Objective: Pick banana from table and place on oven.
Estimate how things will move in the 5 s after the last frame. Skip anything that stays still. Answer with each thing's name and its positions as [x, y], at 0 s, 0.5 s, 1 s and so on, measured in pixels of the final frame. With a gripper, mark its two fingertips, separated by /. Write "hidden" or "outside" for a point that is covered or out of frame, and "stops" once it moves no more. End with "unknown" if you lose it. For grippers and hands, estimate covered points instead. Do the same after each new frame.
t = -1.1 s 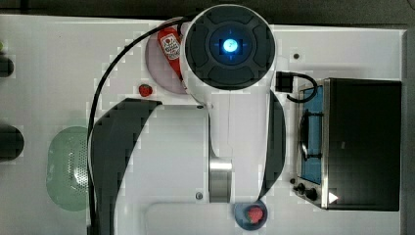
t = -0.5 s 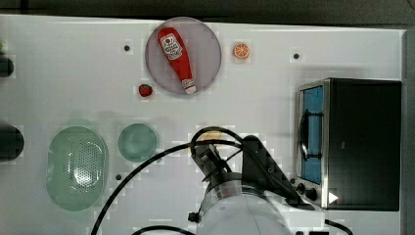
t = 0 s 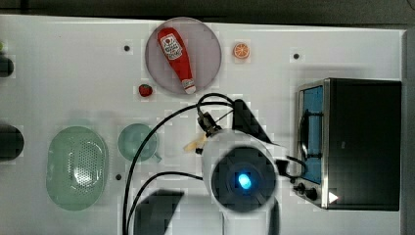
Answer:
peeled yellow banana: [206, 140] [206, 140] [206, 140] [205, 141] [205, 141] [207, 139] [232, 128] [314, 135] hidden hidden hidden
gripper: [232, 160]/[210, 129] [221, 166]/[204, 142] [218, 149]/[202, 127] [217, 153]/[202, 132] [210, 144]/[203, 134] [212, 146]/[205, 137] [231, 124]/[222, 110] [336, 135]/[327, 117] [380, 158]/[370, 146] [378, 162]/[355, 139] [363, 138]/[333, 115]

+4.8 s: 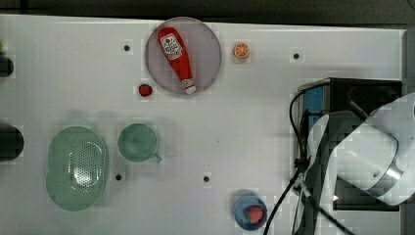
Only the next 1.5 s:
gripper: [375, 150]/[346, 126] [322, 134]/[289, 106] [241, 145]/[212, 103] [238, 169]/[212, 128]

